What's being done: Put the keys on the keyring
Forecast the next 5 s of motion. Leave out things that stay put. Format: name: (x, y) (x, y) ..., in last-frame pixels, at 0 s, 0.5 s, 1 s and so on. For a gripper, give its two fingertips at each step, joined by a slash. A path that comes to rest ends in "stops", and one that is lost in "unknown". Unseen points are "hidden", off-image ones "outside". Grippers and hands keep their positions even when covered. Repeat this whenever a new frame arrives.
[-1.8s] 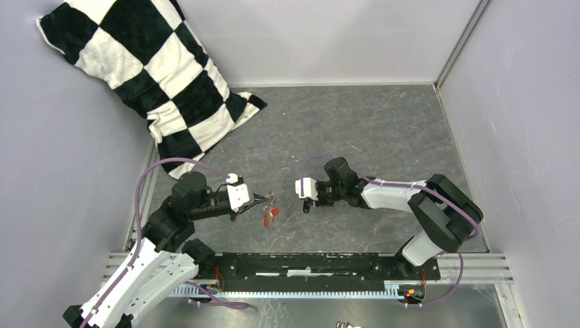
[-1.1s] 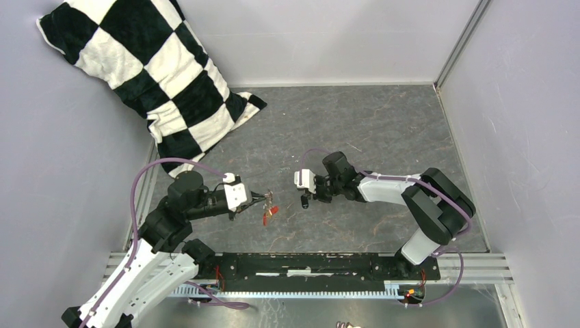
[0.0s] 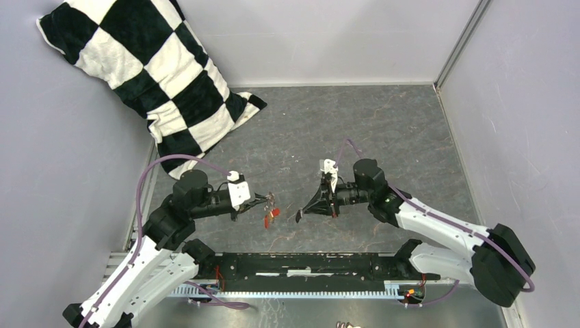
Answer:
black-headed key: (298, 217) (290, 215) (283, 213) (282, 211) (280, 210) stops
robot's right gripper: (303, 211)/(303, 211) (296, 215)/(296, 215) (285, 208)/(285, 208) (281, 207)/(281, 207) (281, 206)/(281, 206) (280, 204)/(280, 204) (280, 203)/(280, 203) (279, 204)/(279, 204) (281, 201)/(281, 201) (280, 199)/(280, 199) (277, 204)/(277, 204)

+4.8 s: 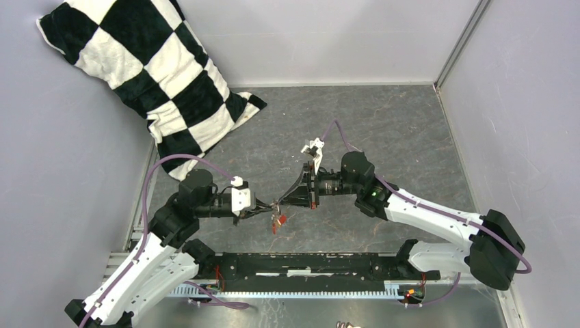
keyring with red tags: (277, 216) (274, 217) (272, 213) (276, 205) (280, 198) (279, 197) (278, 197) (278, 199) (278, 201) (277, 202) (280, 196)
black-headed key: (278, 207) (276, 210) (271, 208) (278, 200) (284, 191) (284, 191) (284, 190) (285, 192) (285, 193) (284, 195) (286, 189)
robot's left gripper: (273, 209)/(273, 209) (272, 206)/(272, 206) (273, 199)/(273, 199) (273, 187)/(273, 187) (274, 181)/(274, 181) (273, 180)/(273, 180) (274, 184)/(274, 184) (274, 184)/(274, 184) (274, 186)/(274, 186) (274, 187)/(274, 187) (270, 175)/(274, 189)
robot's right gripper: (279, 201)/(279, 201) (274, 206)/(274, 206) (268, 204)/(268, 204) (264, 194)/(265, 191) (268, 184)/(269, 178) (282, 164)/(283, 159) (284, 172)/(284, 166) (276, 185)/(276, 181) (275, 182)/(274, 179) (272, 185)/(272, 183) (273, 178)/(273, 178)

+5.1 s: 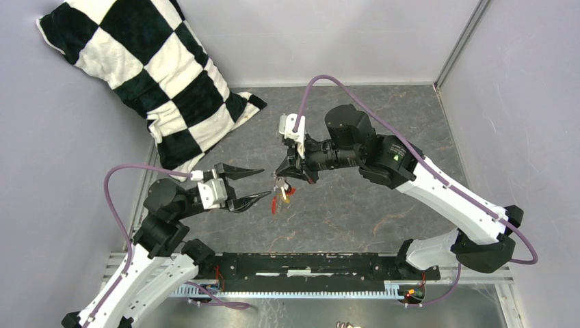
keyring with red tags: (282, 194) (281, 190) (284, 187) (279, 181) (277, 177) (276, 178) (276, 181) (276, 184) (276, 186) (277, 193) (277, 201)
black-headed key: (287, 186) (287, 186) (287, 184) (282, 179) (277, 176) (276, 176) (275, 177) (274, 178) (274, 180) (274, 188) (274, 196)
robot's left gripper: (266, 170)/(271, 189) (265, 173)/(270, 188) (268, 173)/(273, 186) (265, 177)/(270, 189) (269, 179)/(272, 187) (270, 179)/(274, 186) (270, 179)/(270, 179) (267, 177)/(267, 177) (264, 179)/(264, 179) (264, 177)/(264, 177) (252, 164)/(264, 177)

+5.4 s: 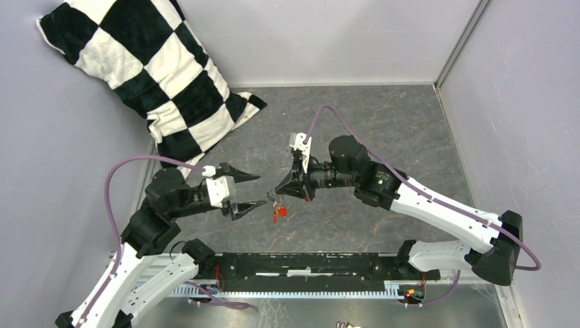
robot's left gripper: (261, 177)/(267, 199) (272, 181)/(274, 193) (273, 191)/(274, 194) (274, 196)/(274, 197) (275, 199)/(275, 199) (274, 198)/(274, 198) (274, 195)/(274, 195) stops
robot's right gripper: (276, 190)/(276, 190) (274, 192)/(274, 192) (274, 194)/(274, 194) (277, 194)/(277, 194) (276, 196)/(276, 196) (276, 184)/(276, 178) (279, 198)/(279, 187) (277, 197)/(277, 189) (273, 193)/(273, 190) stops

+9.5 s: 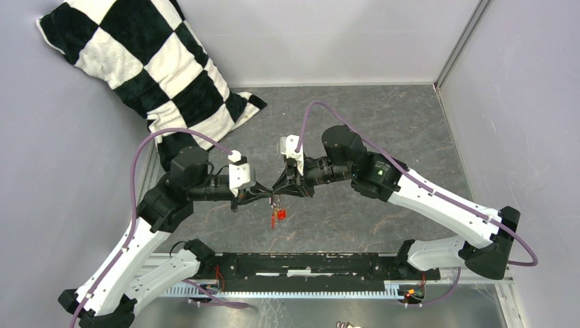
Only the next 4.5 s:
keyring with red tags: (276, 210) (276, 210) (284, 208) (282, 209) (280, 209) (277, 209) (277, 211) (281, 212) (285, 211) (294, 194)
black-headed key: (271, 201) (271, 203) (275, 199) (275, 199) (275, 202) (272, 203) (272, 204) (274, 205) (274, 205) (287, 187)
robot's left gripper: (273, 194)/(273, 194) (273, 193)/(273, 193) (272, 190)/(272, 195) (273, 191)/(273, 191) (273, 193)/(274, 197) (274, 194)/(274, 194) (275, 197)/(275, 197) (272, 186)/(272, 202) (274, 187)/(275, 193) (262, 162)/(275, 186)
robot's right gripper: (273, 191)/(273, 188) (272, 190)/(272, 190) (277, 189)/(277, 189) (277, 189)/(277, 189) (276, 189)/(276, 189) (277, 190)/(277, 190) (277, 191)/(277, 191) (278, 192)/(278, 192) (275, 194)/(275, 194) (286, 171)/(286, 171)

